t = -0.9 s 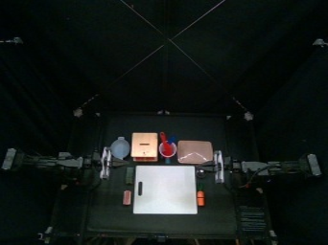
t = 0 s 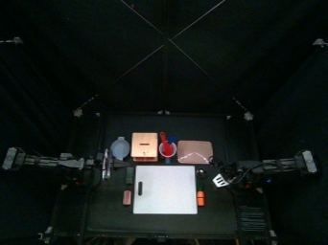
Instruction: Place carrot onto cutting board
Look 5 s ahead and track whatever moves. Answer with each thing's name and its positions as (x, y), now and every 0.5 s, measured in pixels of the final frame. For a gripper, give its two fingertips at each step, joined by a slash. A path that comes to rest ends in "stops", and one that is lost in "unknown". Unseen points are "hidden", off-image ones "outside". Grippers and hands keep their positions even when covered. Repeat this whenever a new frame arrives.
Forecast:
orange toy carrot: (200, 196) (200, 196) (200, 196) (200, 196) (195, 197) (179, 191) stops
robot's left gripper: (128, 166)/(128, 166) (130, 165)/(130, 165) (130, 165)/(130, 165) (130, 165)/(130, 165) (130, 165)/(130, 165) (130, 164)/(130, 164) (130, 164)/(130, 164) (130, 162)/(130, 162) (130, 161)/(130, 161) (130, 162)/(130, 162) (134, 165)/(134, 170)
robot's right gripper: (213, 187)/(213, 187) (205, 191)/(214, 188) (198, 194)/(209, 193) (195, 198)/(205, 196) (190, 200)/(198, 198) (173, 192)/(181, 191) (171, 191)/(181, 190) (171, 189)/(180, 187) (171, 183)/(180, 181) (184, 182)/(189, 174) (190, 179)/(192, 168)

